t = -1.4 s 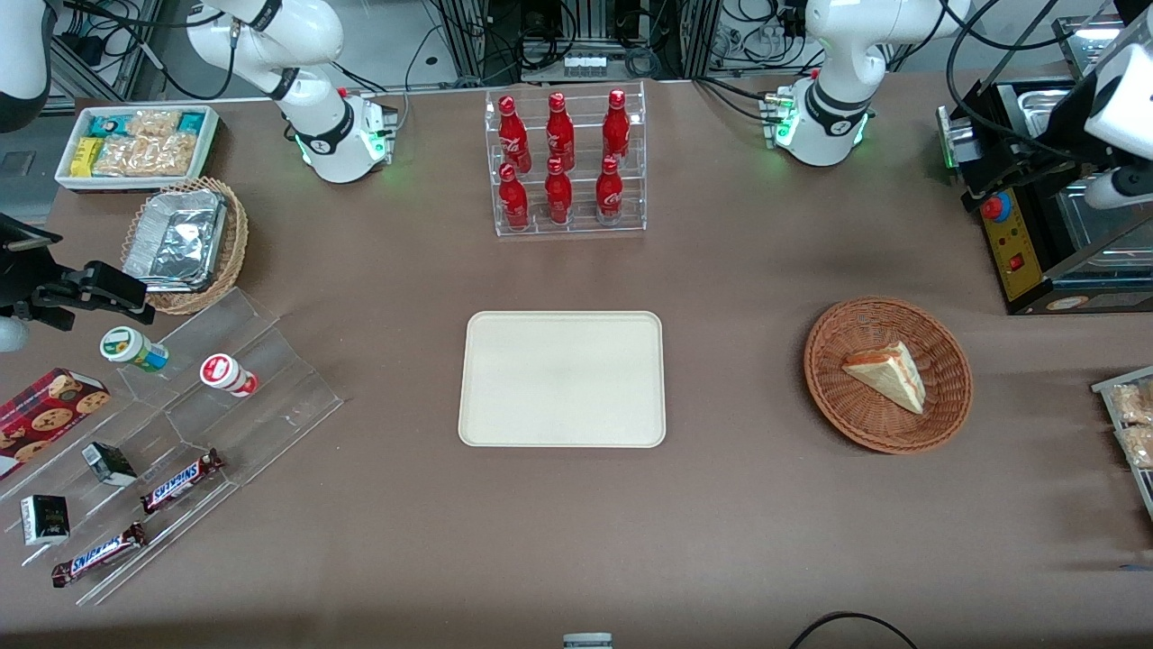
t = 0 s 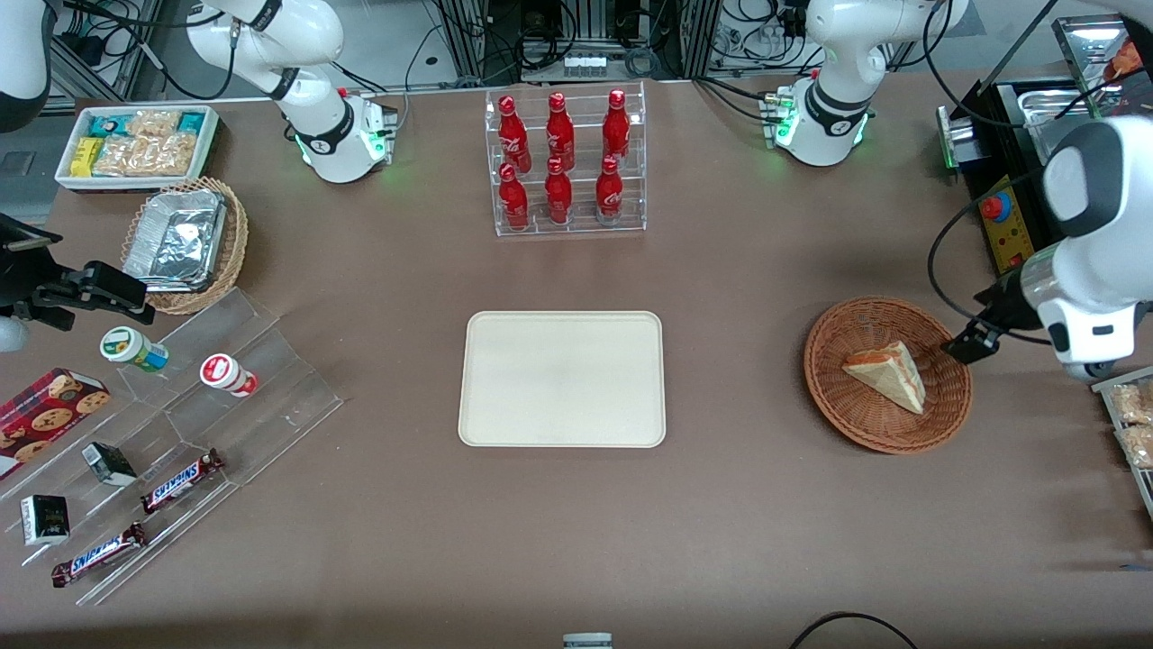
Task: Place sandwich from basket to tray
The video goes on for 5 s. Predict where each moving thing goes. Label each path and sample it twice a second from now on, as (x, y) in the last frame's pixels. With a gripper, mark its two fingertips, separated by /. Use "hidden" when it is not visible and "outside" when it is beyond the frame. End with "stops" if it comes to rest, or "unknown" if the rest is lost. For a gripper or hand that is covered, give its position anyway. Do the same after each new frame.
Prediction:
triangular sandwich: (890, 375) (890, 375) (890, 375) (890, 375) (890, 375) (890, 375) (890, 375) (896, 364) (838, 356) (722, 364) (681, 367)
gripper: (948, 348)/(978, 302) (918, 382)/(931, 333) (900, 377)/(911, 330) (896, 376)/(907, 330) (890, 376)/(901, 330) (886, 375)/(897, 331) (887, 363)/(890, 349) (899, 347)/(903, 337) (834, 326)/(841, 317) (713, 323)/(724, 316) (647, 346)/(659, 342)

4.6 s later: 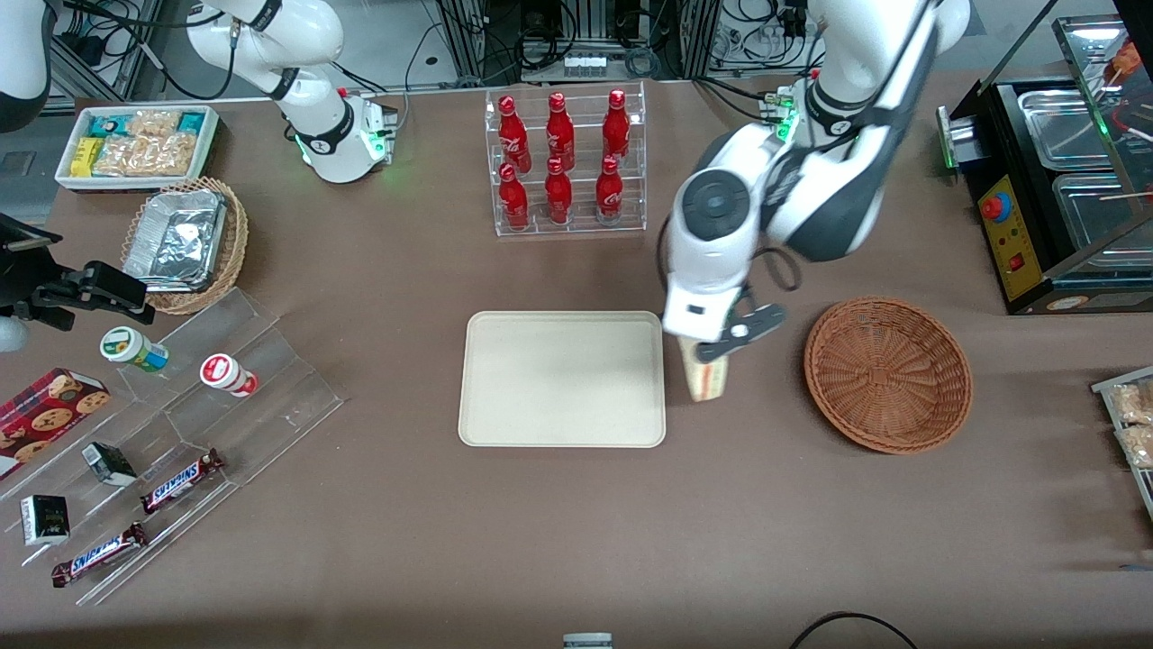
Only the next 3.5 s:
triangular sandwich: (704, 366) (677, 368) (650, 370) (623, 371) stops
gripper: (696, 328)/(707, 322) (642, 347)/(653, 343) (621, 345)/(633, 341) (613, 349)/(636, 343) (600, 357)/(648, 343) (661, 364)/(714, 338) (778, 346)/(836, 315) (912, 286)/(975, 262)

